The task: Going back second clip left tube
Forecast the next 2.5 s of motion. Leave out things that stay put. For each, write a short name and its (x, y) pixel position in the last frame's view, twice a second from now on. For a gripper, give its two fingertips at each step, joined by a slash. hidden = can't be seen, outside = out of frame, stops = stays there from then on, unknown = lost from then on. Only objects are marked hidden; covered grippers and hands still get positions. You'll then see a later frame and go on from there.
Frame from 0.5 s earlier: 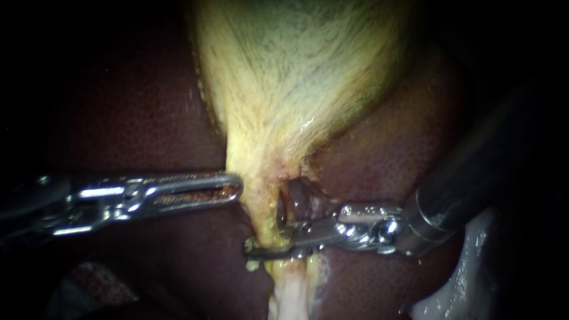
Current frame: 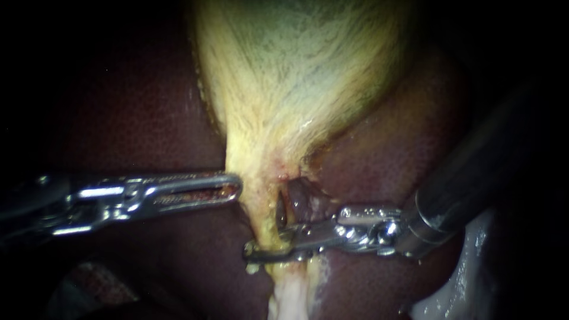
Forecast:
white plastic surgical clip: (266, 254) (272, 267) (272, 255) stops
right gripper: (247, 246)/(245, 259) (254, 271)/(258, 286) (263, 232)/(264, 278) (291, 226)/(294, 274) (330, 196)/(334, 249) (344, 191)/(350, 247)

